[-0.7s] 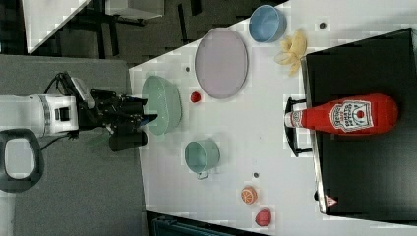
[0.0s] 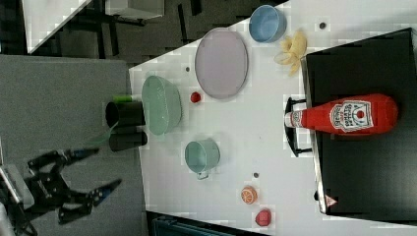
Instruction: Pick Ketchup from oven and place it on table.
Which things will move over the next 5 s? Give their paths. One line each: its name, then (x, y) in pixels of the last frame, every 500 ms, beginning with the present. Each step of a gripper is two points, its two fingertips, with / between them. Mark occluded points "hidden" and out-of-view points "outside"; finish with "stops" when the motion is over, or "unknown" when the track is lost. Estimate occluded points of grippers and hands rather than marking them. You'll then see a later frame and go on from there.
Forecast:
red ketchup bottle: (348, 115) (348, 115) (348, 115) (349, 116) (357, 120) (363, 124) (361, 121) (340, 117) (277, 118) (215, 120) (176, 122)
robot gripper: (99, 150)/(121, 181) (171, 134)/(190, 172) (244, 117)/(258, 163) (311, 103)/(321, 154) (336, 101)/(344, 148) (355, 105)/(357, 142) (357, 105)/(356, 138) (334, 100)/(336, 135) (272, 104)/(279, 133) (210, 108)/(222, 132) (171, 112)/(186, 132)

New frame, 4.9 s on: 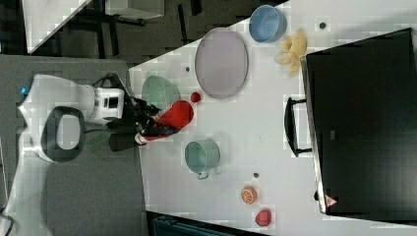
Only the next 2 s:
red ketchup bottle: (168, 121) (202, 127) (236, 134) (254, 138) (253, 136)
robot gripper: (163, 111)/(179, 130) (198, 118)/(211, 139) (233, 125)/(244, 147) (226, 120)/(238, 144) (166, 101)/(181, 126)

